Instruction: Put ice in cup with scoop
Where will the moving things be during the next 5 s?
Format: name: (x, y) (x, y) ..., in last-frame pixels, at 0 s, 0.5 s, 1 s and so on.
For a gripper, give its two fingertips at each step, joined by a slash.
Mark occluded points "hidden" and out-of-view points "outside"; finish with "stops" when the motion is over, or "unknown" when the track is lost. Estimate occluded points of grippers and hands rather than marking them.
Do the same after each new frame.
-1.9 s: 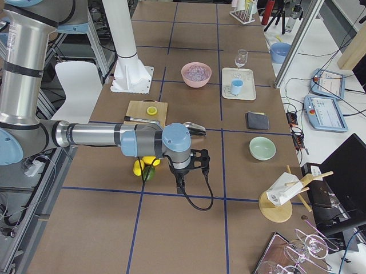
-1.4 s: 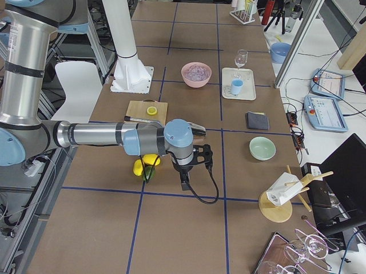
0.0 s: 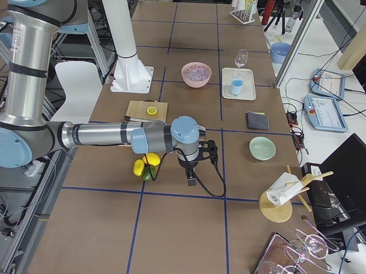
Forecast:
robot's left gripper: outside (216, 3)/(208, 6) (212, 18)/(202, 19) (212, 36)/(200, 37) (209, 51)/(198, 52) (206, 63)/(194, 64) (202, 68)/(191, 69) stops
robot's right gripper: (189, 162)/(192, 182) (189, 160)/(192, 179) (191, 153)/(197, 171) (193, 145)/(199, 161) (196, 139)/(200, 155) (196, 135)/(200, 151) (192, 124)/(194, 139) (185, 112)/(185, 127) (173, 113)/(172, 126) (171, 120)/(169, 131) (170, 123)/(169, 133)

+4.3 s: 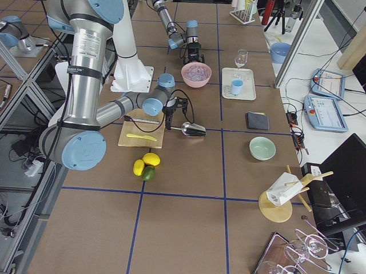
metal scoop: (190, 130) (190, 130) (190, 130) (190, 129) (191, 127) (191, 123) (191, 112) (192, 100) (191, 89) (189, 79) (188, 72)
robot's right gripper: (171, 117)/(169, 129) (170, 122)/(169, 132) (170, 124)/(169, 133) (170, 124)/(169, 132) (168, 126)/(167, 129) (168, 123)/(168, 125) (170, 116)/(171, 118) (175, 111)/(177, 113) (176, 104)/(179, 105) (176, 82)/(179, 83) (176, 73)/(179, 74)

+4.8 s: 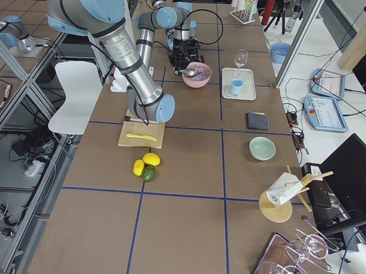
robot's right gripper: (176, 75)/(179, 76) (178, 67)/(180, 68) (175, 65)/(178, 66) (173, 65)/(176, 66) (175, 67)/(178, 68) (178, 71)/(181, 72) (180, 75)/(183, 76) (181, 81)/(183, 82) (180, 85)/(183, 86) stops

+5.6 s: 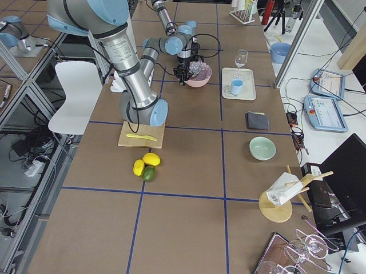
metal scoop: (193, 70) (195, 69) (201, 68) (207, 67) (213, 69) (222, 73) (226, 75) stops
ice cubes: (196, 67) (197, 66) (204, 65) (211, 65) (217, 67) (226, 71) (230, 74) (230, 75) (232, 78) (235, 81) (237, 82)
robot's right gripper: (181, 85)/(184, 85) (182, 83)/(185, 84) (185, 79)/(187, 80) (188, 76)/(189, 77) (193, 73)/(194, 75) (203, 76)/(205, 77) (207, 81)/(209, 82) (208, 81)/(211, 82) (210, 80)/(212, 81) stops

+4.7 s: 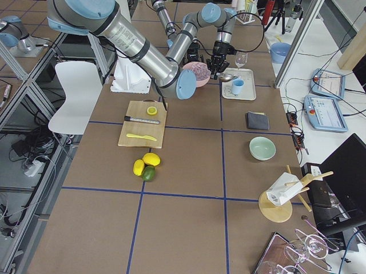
metal scoop: (226, 77) (227, 77) (228, 76) (228, 76) (228, 74) (228, 72) (231, 68) (224, 80) (217, 93) (207, 108) (198, 123)
robot's right gripper: (211, 80)/(214, 80) (213, 77)/(216, 78) (214, 76)/(218, 77) (215, 76)/(219, 77) (215, 76)/(218, 76) (214, 72)/(217, 73) (210, 68)/(213, 70) (201, 80)/(202, 82) (190, 95)/(191, 97) (181, 111)/(181, 113) (172, 123)/(172, 125)

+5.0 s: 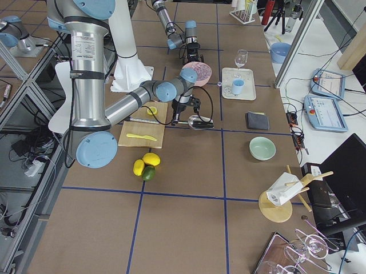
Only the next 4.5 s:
metal scoop: (198, 123) (195, 125) (191, 128) (189, 129) stops
robot's left gripper: (201, 70)/(189, 71) (201, 70)/(189, 71) (201, 70)/(189, 71) (200, 70)/(189, 71) (200, 70)/(189, 71) (201, 70)/(189, 71) (204, 65)/(193, 67) (214, 52)/(203, 53) (226, 33)/(216, 37) (231, 8)/(224, 13)
robot's right gripper: (173, 122)/(173, 125) (168, 126)/(168, 129) (167, 128)/(166, 130) (165, 128)/(165, 130) (166, 124)/(166, 130) (181, 112)/(180, 123) (198, 115)/(202, 127) (198, 138)/(205, 152) (187, 159)/(193, 176) (181, 166)/(184, 185)

